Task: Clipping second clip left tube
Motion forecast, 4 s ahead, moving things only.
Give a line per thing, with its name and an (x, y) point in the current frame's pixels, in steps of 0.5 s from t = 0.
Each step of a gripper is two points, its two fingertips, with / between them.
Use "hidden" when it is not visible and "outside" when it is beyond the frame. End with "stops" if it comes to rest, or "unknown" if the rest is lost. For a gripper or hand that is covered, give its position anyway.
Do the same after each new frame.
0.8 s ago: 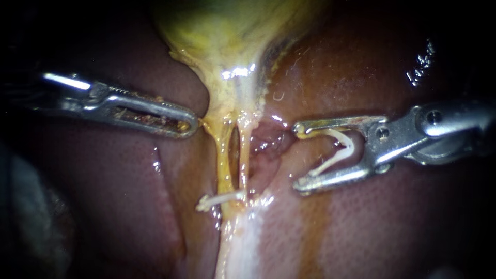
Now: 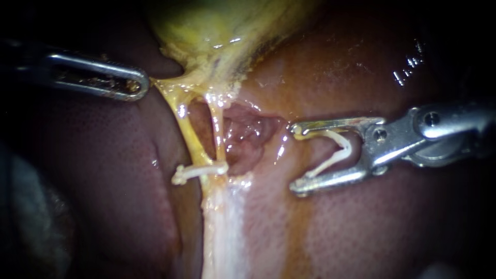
white surgical clip: (329, 155) (278, 158) (234, 162) (221, 170) (203, 181) (194, 190) (192, 194) (189, 190) (190, 188)
yellow tube: (195, 147) (197, 149) (198, 150) (198, 151) (195, 153) (191, 158) (189, 163) stops
left gripper: (148, 84)/(147, 87) (151, 87)/(150, 90) (154, 89)/(153, 92) (155, 90)/(154, 93) (156, 91)/(155, 94) (156, 93)/(155, 96) (157, 95)/(155, 98) stops
right gripper: (292, 129)/(291, 188) (247, 136)/(239, 190) (210, 143)/(195, 192) (195, 152)/(184, 199) (174, 163)/(165, 207) (163, 174)/(154, 217) (158, 184)/(152, 213) (153, 189)/(152, 199) (153, 188)/(152, 197)

